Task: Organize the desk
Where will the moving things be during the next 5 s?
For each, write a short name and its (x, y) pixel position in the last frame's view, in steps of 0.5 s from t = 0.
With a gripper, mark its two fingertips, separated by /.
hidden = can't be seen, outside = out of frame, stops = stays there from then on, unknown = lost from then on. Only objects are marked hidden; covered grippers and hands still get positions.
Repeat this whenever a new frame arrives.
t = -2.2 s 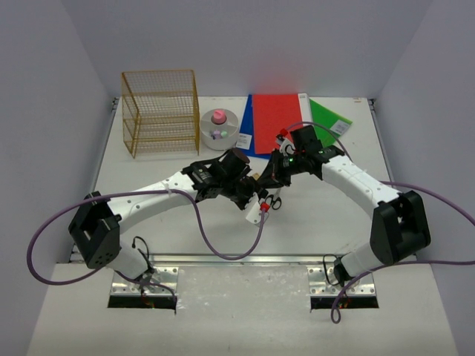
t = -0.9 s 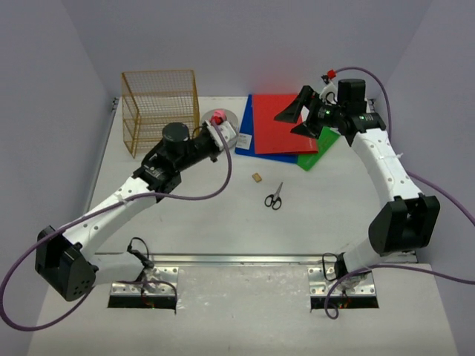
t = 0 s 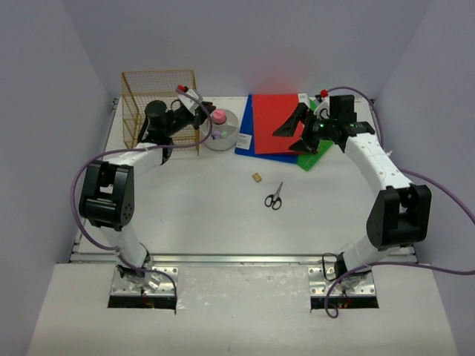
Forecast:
small tan eraser: (257, 177) (257, 177) (257, 177) (257, 177) (257, 177) (257, 177) (257, 177) hidden (240, 99) (236, 114) (234, 118)
robot's left gripper: (214, 104)/(214, 105) (216, 110)/(217, 111) (213, 106)/(220, 116) (195, 86)/(207, 100) (185, 124)/(198, 133) (184, 130)/(197, 139) (184, 134)/(198, 143) (184, 139)/(197, 147) (183, 136)/(197, 145) (180, 133)/(201, 146) (180, 133)/(201, 146)
robot's right gripper: (275, 134)/(289, 147) (274, 136)/(288, 149) (278, 152)/(295, 159) (269, 170)/(279, 166) (252, 175)/(260, 170) (251, 172)/(259, 167) (256, 178)/(257, 177) (252, 104)/(254, 103) (236, 107)/(238, 107) (236, 115)/(237, 115) (228, 119)/(237, 117)

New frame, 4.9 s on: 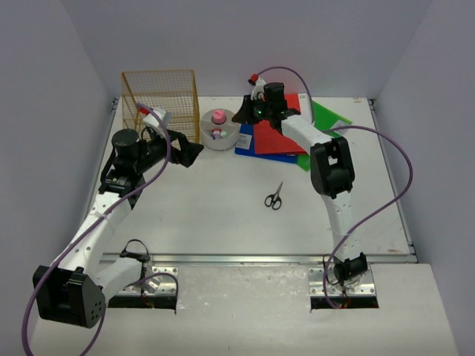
black-handled scissors: (275, 197) (275, 197) (275, 197) hidden hidden hidden (275, 197) (260, 188) (242, 191) (239, 199) (237, 191)
robot's left gripper: (180, 133)/(201, 146) (180, 133)/(201, 146) (183, 136)/(203, 151) (184, 139)/(203, 154) (184, 140)/(203, 155) (184, 140)/(203, 155) (184, 140)/(203, 155) (198, 178)/(201, 200) (232, 190)/(225, 212) (240, 195)/(235, 204) (236, 202)/(236, 202)
robot's right gripper: (233, 118)/(235, 118) (227, 117)/(237, 115) (268, 160)/(265, 145) (273, 202)/(268, 198) (276, 211)/(272, 209) (282, 210)/(278, 208) (282, 206)/(282, 206) (264, 198)/(264, 198) (245, 203)/(245, 203) (241, 209)/(241, 209) (244, 213)/(244, 213)

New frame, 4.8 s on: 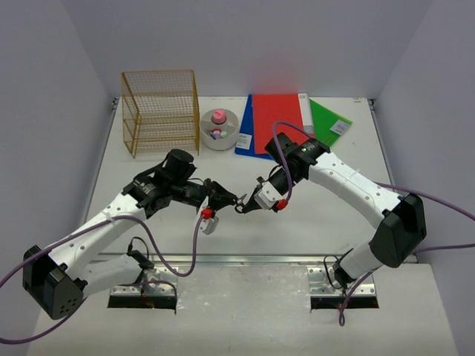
black-handled scissors: (239, 203) (235, 177) (232, 151) hidden hidden hidden hidden hidden hidden hidden hidden
robot's left gripper: (237, 200)/(236, 201) (234, 205)/(233, 206) (232, 174)/(232, 174) (204, 81)/(205, 82) (205, 89)/(206, 89) (210, 101)/(210, 101) (211, 104)/(211, 104) (206, 109)/(208, 110) (203, 94)/(216, 102) (196, 69)/(214, 83) (191, 126)/(207, 139)
robot's right gripper: (243, 213)/(243, 213) (249, 215)/(233, 192) (275, 160)/(290, 139) (300, 155)/(322, 150) (298, 156)/(320, 152) (297, 158)/(318, 153) (296, 160)/(316, 153) (295, 160)/(316, 153) (297, 154)/(318, 146) (309, 155)/(323, 143) (309, 152)/(317, 139)

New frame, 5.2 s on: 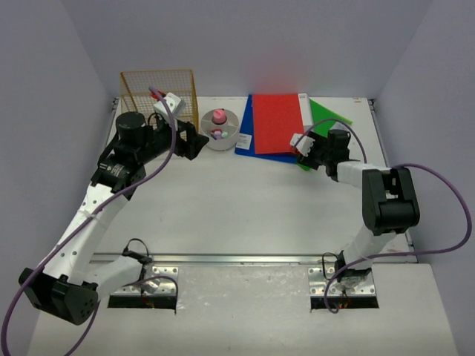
robot's left gripper: (190, 125)/(206, 138) (189, 133)/(206, 145) (189, 135)/(206, 146) (189, 134)/(206, 147) (195, 128)/(210, 145) (197, 135)/(214, 150) (197, 138)/(213, 152) (195, 138)/(212, 152) (194, 140)/(212, 155) stops
robot's right gripper: (305, 156)/(312, 141) (296, 161)/(300, 142) (294, 154)/(294, 139) (295, 154)/(295, 154) (303, 129)/(304, 125) (308, 141)/(317, 136) (312, 163)/(317, 158) (304, 154)/(307, 147) (302, 161)/(303, 154) (305, 161)/(305, 154) (306, 149)/(306, 144)

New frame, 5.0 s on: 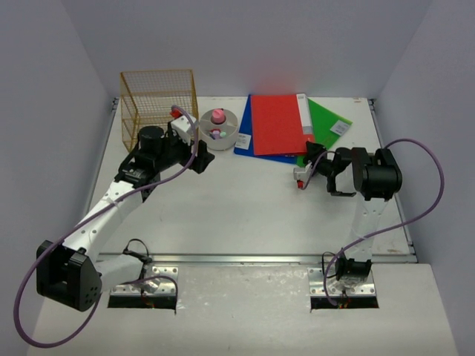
red folder: (281, 125) (281, 131) (281, 147) (282, 162) (275, 175) (277, 177) (279, 178) (273, 181) (258, 185) (243, 189) (236, 192)
robot's left gripper: (195, 142)/(212, 156) (196, 144)/(213, 158) (229, 160)/(239, 184) (267, 183)/(269, 209) (286, 172)/(287, 199) (284, 178)/(284, 199) (281, 180)/(281, 182) (251, 194)/(251, 196) (227, 215)/(226, 216) (221, 218)/(221, 218) (221, 221)/(221, 221)
robot's right gripper: (306, 148)/(305, 143) (305, 150)/(305, 150) (309, 157)/(309, 157) (309, 173)/(309, 173) (305, 177)/(305, 177) (305, 177)/(305, 177) (303, 189)/(304, 180) (306, 181)/(317, 165) (294, 202)/(303, 197) (286, 215)/(291, 216) (285, 210)/(288, 209)

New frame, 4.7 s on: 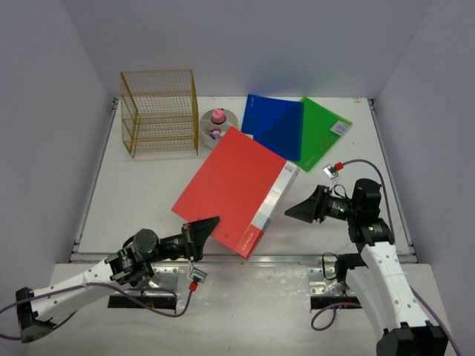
red folder: (236, 191) (236, 193) (235, 193) (235, 193) (238, 194) (239, 193) (240, 190) (217, 155) (180, 99) (156, 64) (156, 66)
robot's left gripper: (222, 220)/(221, 220) (221, 222)/(221, 222) (220, 222)/(220, 222) (220, 222)/(220, 222) (222, 219)/(222, 220) (232, 192)/(231, 194) (231, 200)/(230, 206) (231, 183)/(231, 185) (180, 120)/(181, 122) (133, 39)/(134, 41) (137, 63)/(138, 65)
robot's right gripper: (285, 212)/(289, 211) (285, 211)/(288, 209) (290, 214)/(299, 196) (289, 209)/(296, 184) (285, 203)/(291, 181) (281, 186)/(281, 186) (282, 181)/(282, 181) (278, 193)/(284, 164) (282, 191)/(292, 161) (282, 194)/(291, 164) (283, 199)/(291, 170)

